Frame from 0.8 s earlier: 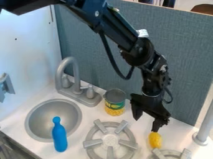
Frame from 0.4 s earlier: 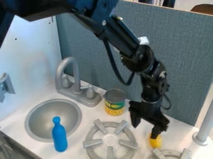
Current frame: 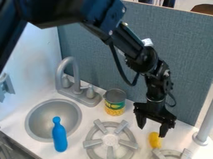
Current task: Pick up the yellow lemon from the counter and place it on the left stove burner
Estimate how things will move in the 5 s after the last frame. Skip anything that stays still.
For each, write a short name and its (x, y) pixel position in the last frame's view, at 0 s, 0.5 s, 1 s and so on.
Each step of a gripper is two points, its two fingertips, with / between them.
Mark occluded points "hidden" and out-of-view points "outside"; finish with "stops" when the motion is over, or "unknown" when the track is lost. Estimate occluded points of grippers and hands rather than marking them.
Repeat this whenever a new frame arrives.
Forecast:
yellow lemon: (155, 140) (155, 140) (155, 140) (150, 140) (135, 138) (121, 137) (111, 136) (110, 137) stops
black robot gripper: (141, 128)/(161, 137) (141, 132)/(161, 140) (145, 138)/(165, 146) (142, 138)/(157, 146) (128, 136)/(142, 144) (114, 133)/(127, 143) (105, 132)/(117, 142) (102, 132)/(116, 141) (99, 122)/(116, 132) (96, 104)/(112, 115) (96, 87)/(111, 98)

